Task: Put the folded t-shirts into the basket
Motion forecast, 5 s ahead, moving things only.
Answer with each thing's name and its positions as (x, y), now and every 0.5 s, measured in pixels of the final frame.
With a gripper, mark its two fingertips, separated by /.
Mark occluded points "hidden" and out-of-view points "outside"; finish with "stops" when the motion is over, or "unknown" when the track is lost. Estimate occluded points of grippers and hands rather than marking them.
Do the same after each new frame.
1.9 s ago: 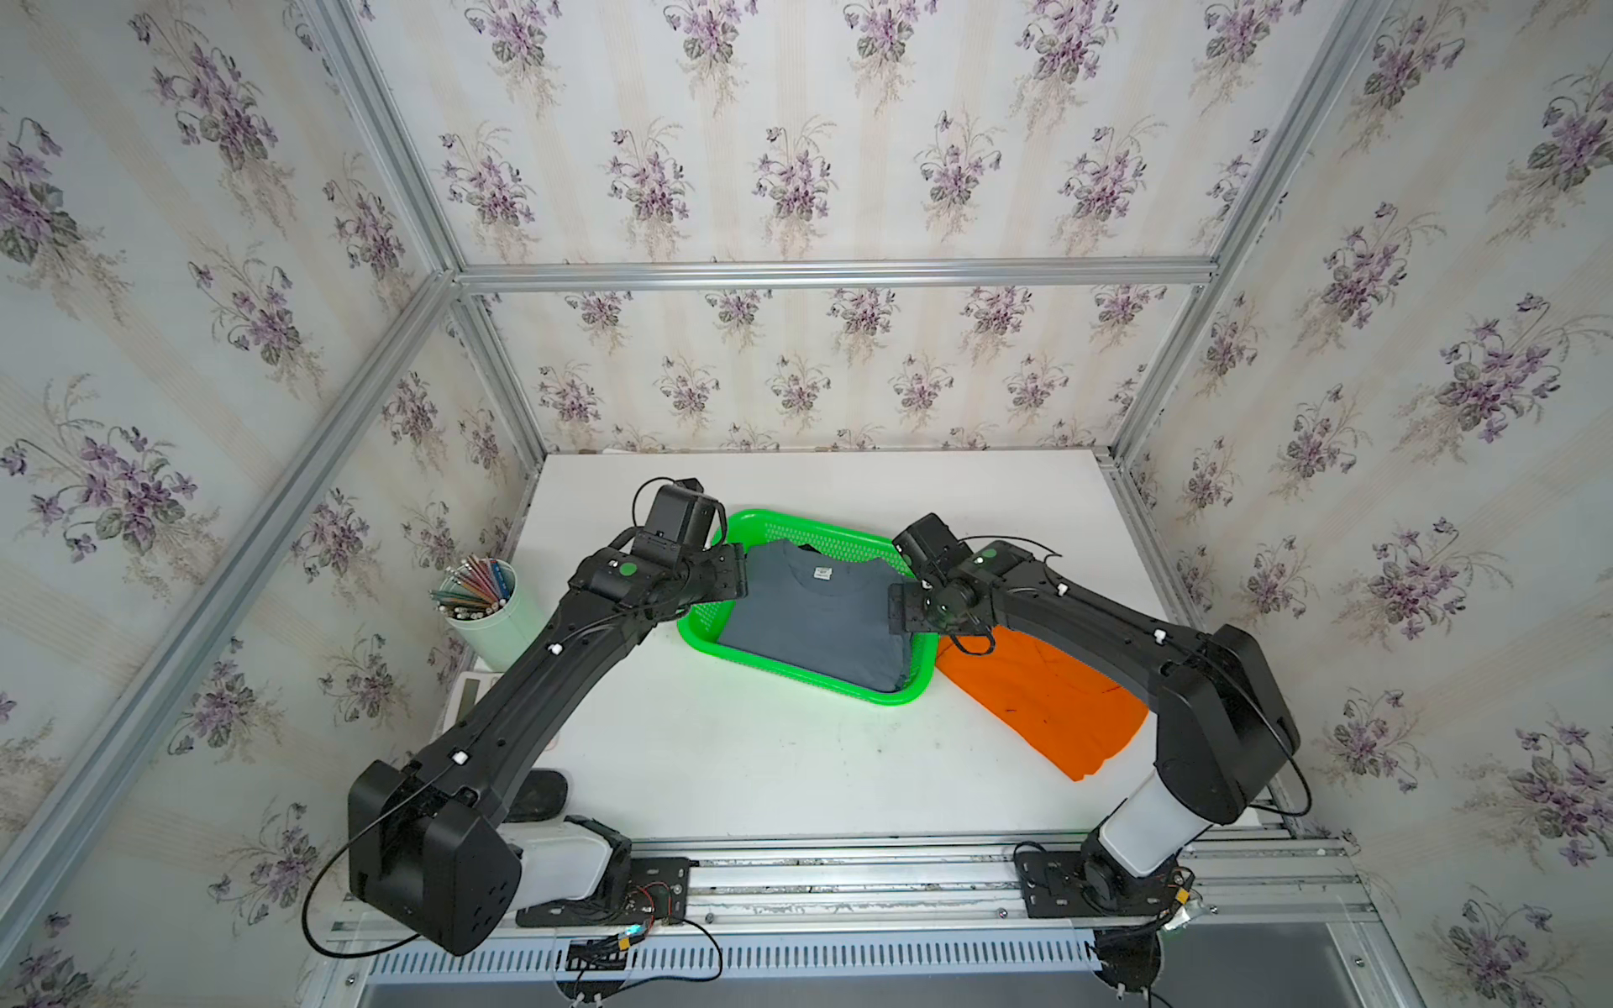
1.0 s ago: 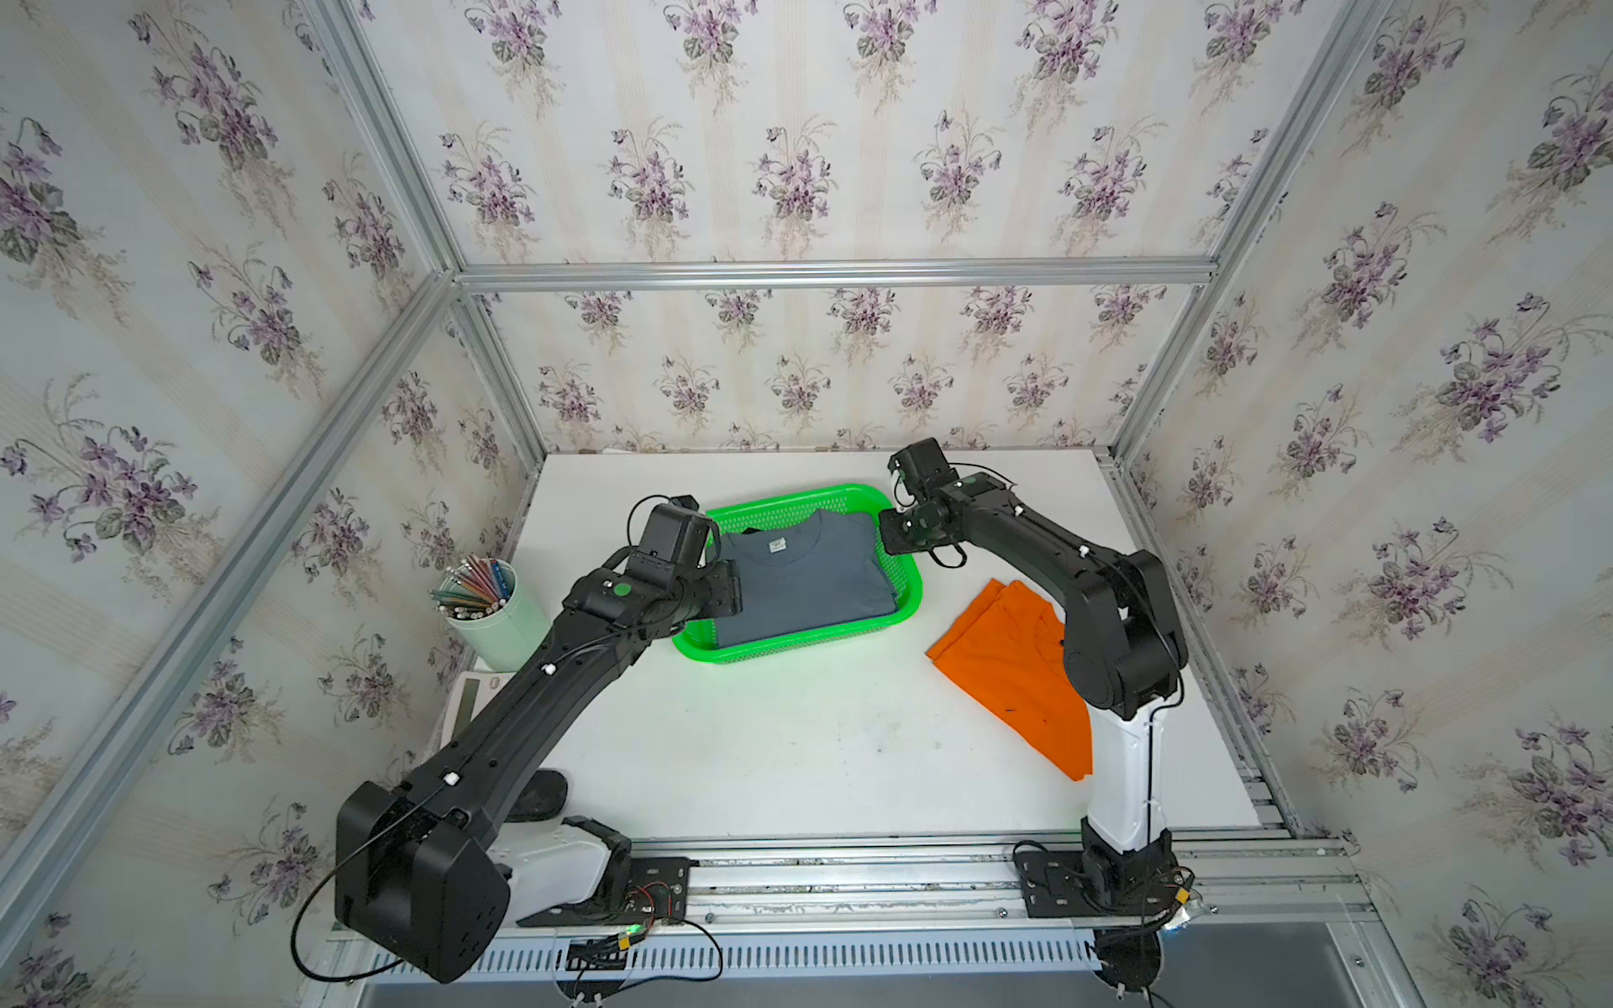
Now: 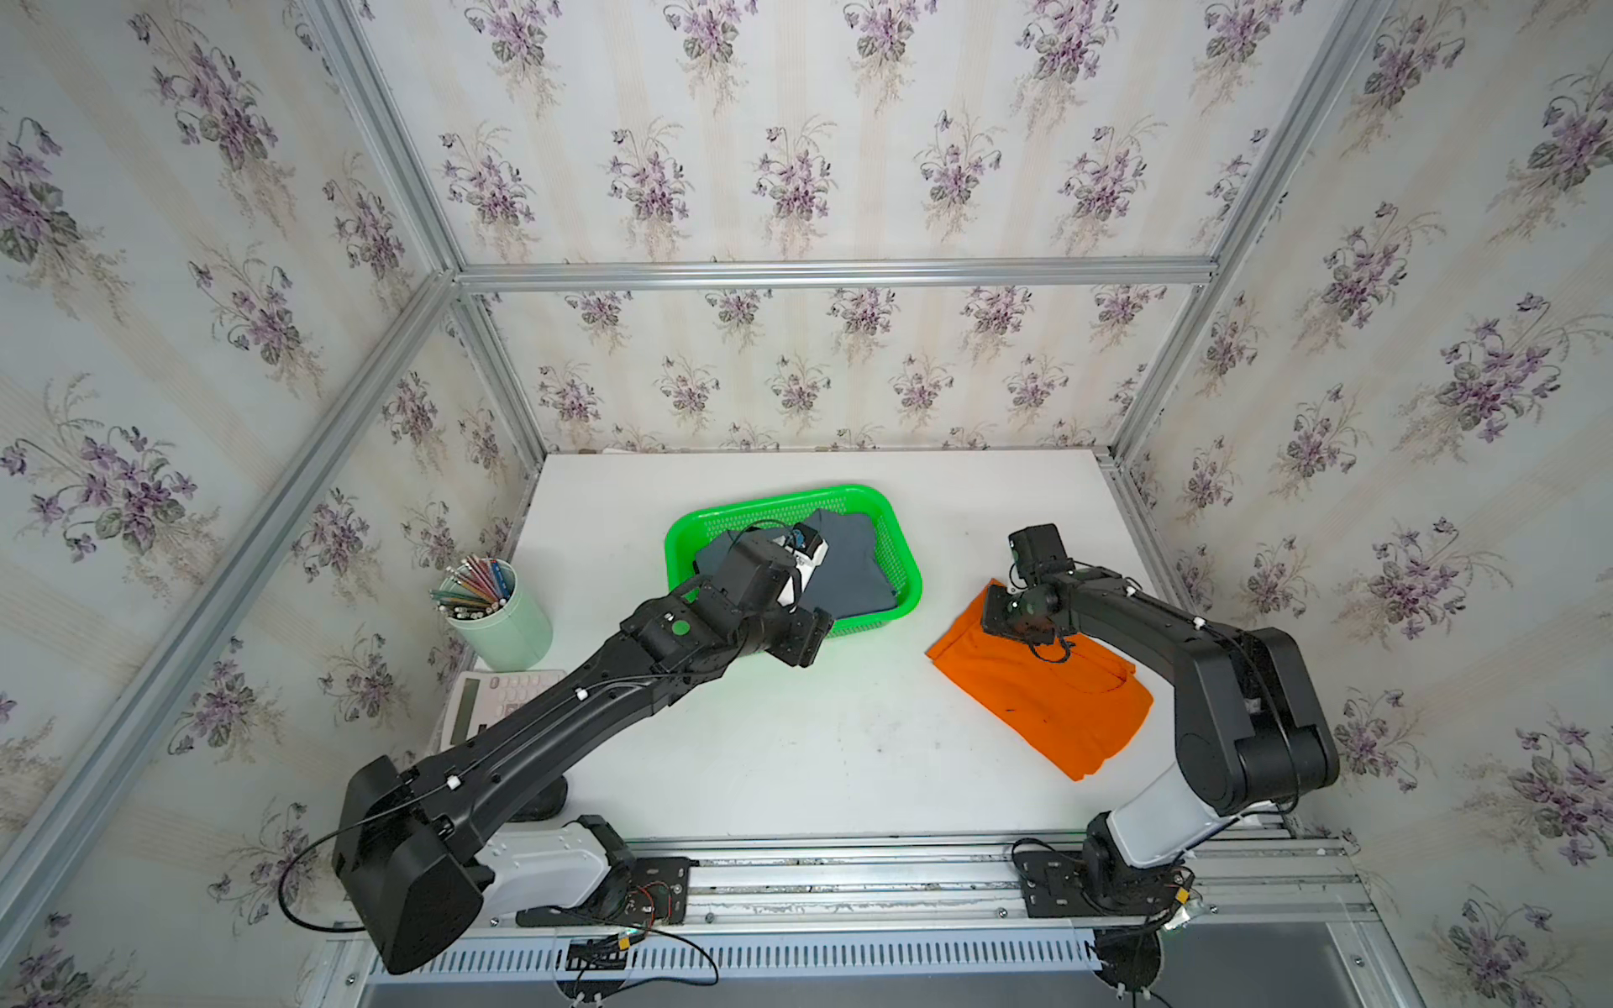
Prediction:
folded orange t-shirt: (1038, 675) (971, 698) (960, 741) (960, 741) (960, 741) (960, 741) (960, 741) (965, 741) (974, 741) (979, 745) (987, 751)
robot's left gripper: (788, 600)/(830, 623) (775, 620)/(819, 639) (798, 667)/(838, 689) (846, 696)/(888, 714) (857, 716)/(893, 724) (849, 711)/(887, 719) (842, 709)/(877, 720) (871, 723)/(877, 724) (897, 713)/(900, 714) (912, 724)/(915, 726) (929, 725)/(932, 728)
robot's right gripper: (983, 621)/(1004, 627) (902, 699)/(918, 698) (903, 755)/(928, 752) (954, 619)/(1026, 625) (984, 610)/(1053, 629) (974, 608)/(1039, 631) (973, 604)/(1038, 628) (973, 607)/(1036, 631) (964, 625)/(1017, 643) (955, 648)/(1004, 663) (968, 656)/(992, 663)

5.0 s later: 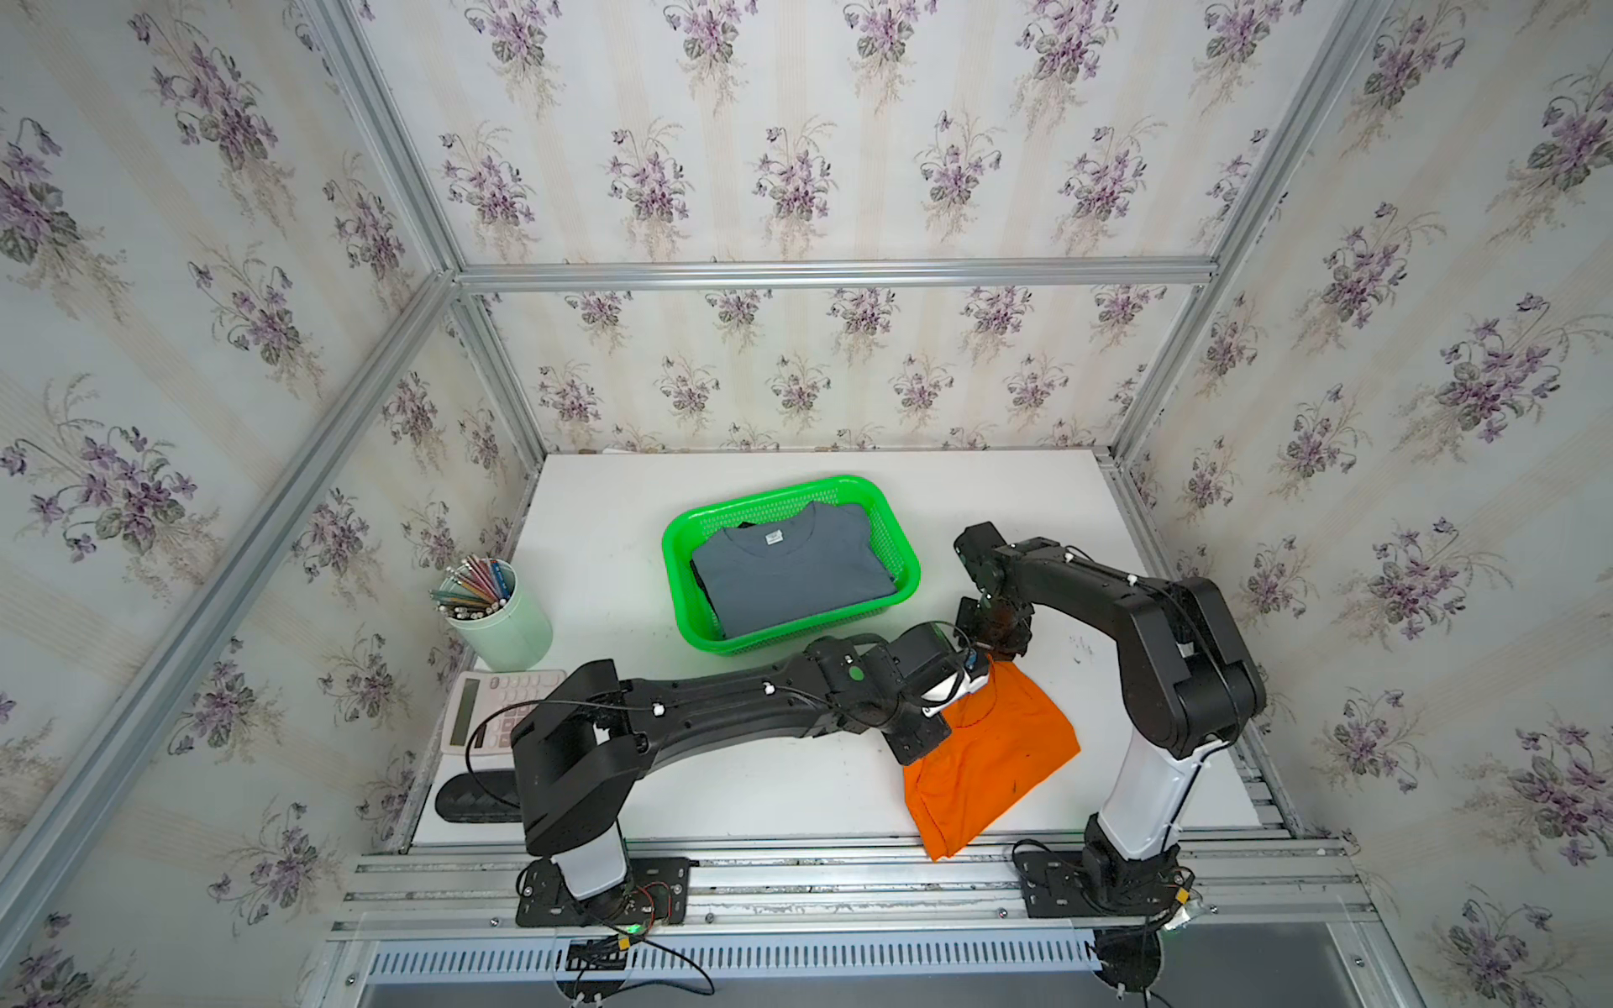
folded orange t-shirt: (988, 751) (958, 720) (904, 658) (860, 614) (824, 584) (813, 576) (808, 571) stops
robot's left gripper: (930, 725)/(932, 728) (910, 712)/(913, 715) (851, 656)/(853, 660) (772, 593)/(775, 596) (730, 557)/(733, 559) (726, 561)/(729, 563) (727, 549)/(730, 551) (710, 547)/(724, 558) (630, 488)/(681, 508) (600, 580)/(671, 584) (608, 596)/(676, 587)
robot's right gripper: (970, 656)/(991, 663) (970, 628)/(974, 630) (954, 575)/(957, 578) (909, 521)/(911, 525) (878, 496)/(880, 500) (867, 501)/(868, 504) (861, 506)/(862, 509) (851, 492)/(859, 511) (875, 434)/(905, 479) (980, 479)/(1037, 499) (1025, 597)/(1094, 606)

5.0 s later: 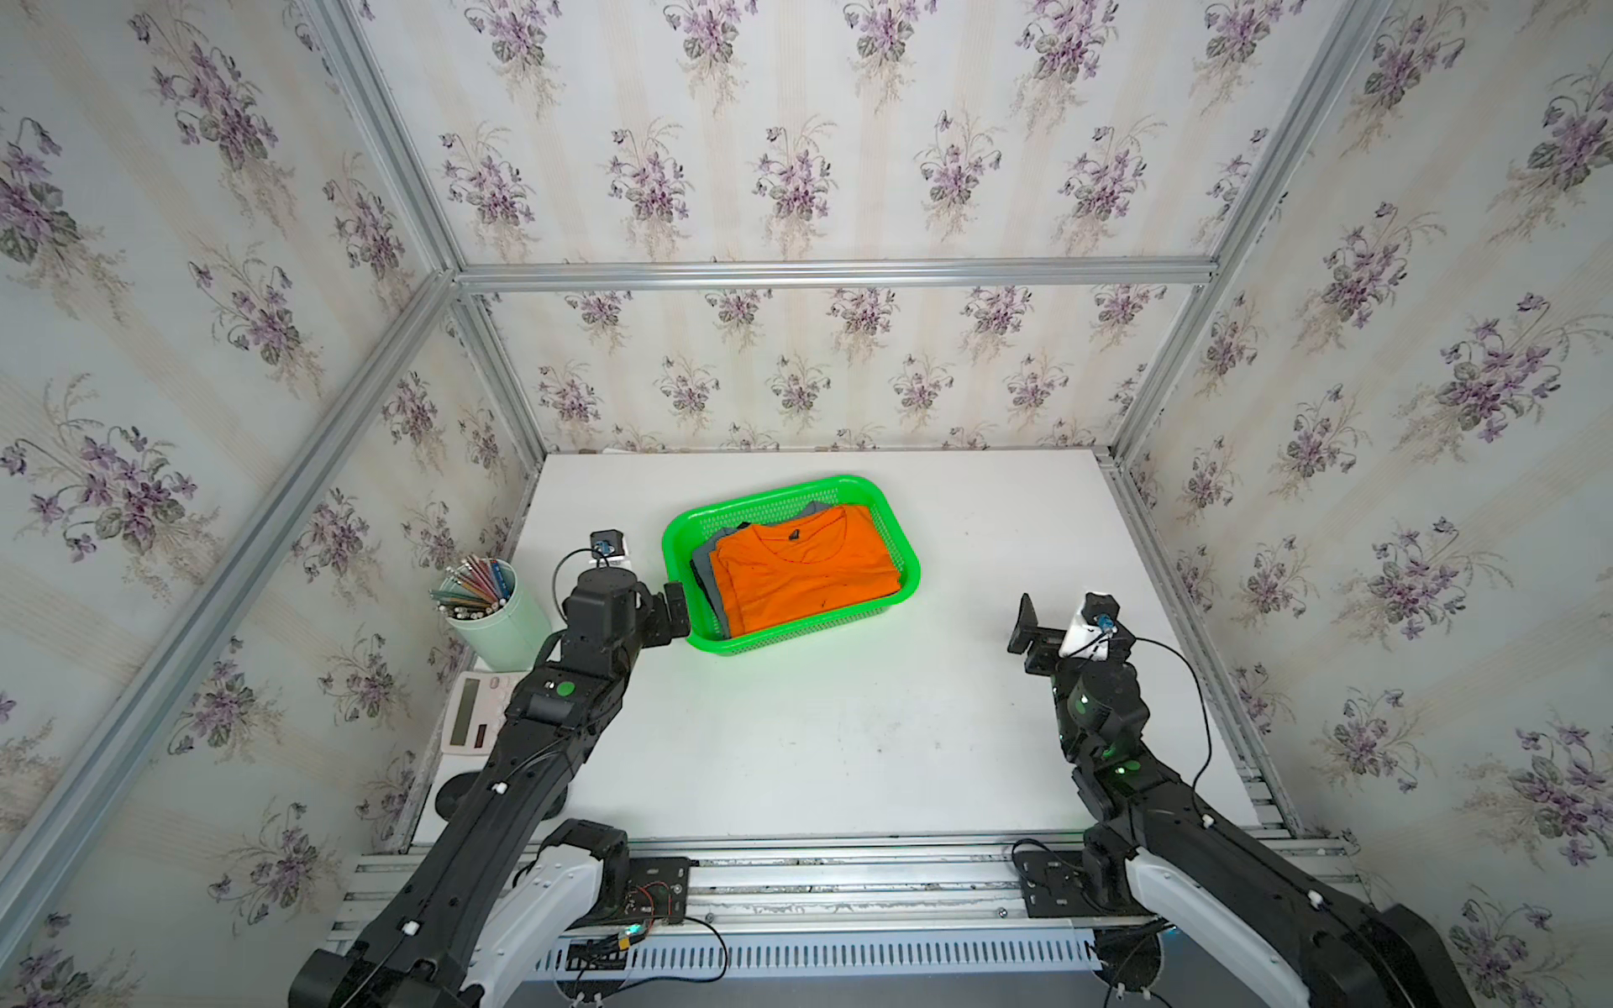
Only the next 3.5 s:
robot's left gripper: (608, 596)/(676, 587) (587, 574)/(657, 569) (602, 564)/(668, 563) (590, 555)/(654, 553) (603, 601)/(664, 599) (597, 587)/(658, 581) stops
robot's right gripper: (1024, 597)/(1094, 606) (1026, 587)/(1091, 591) (1017, 574)/(1078, 573) stops

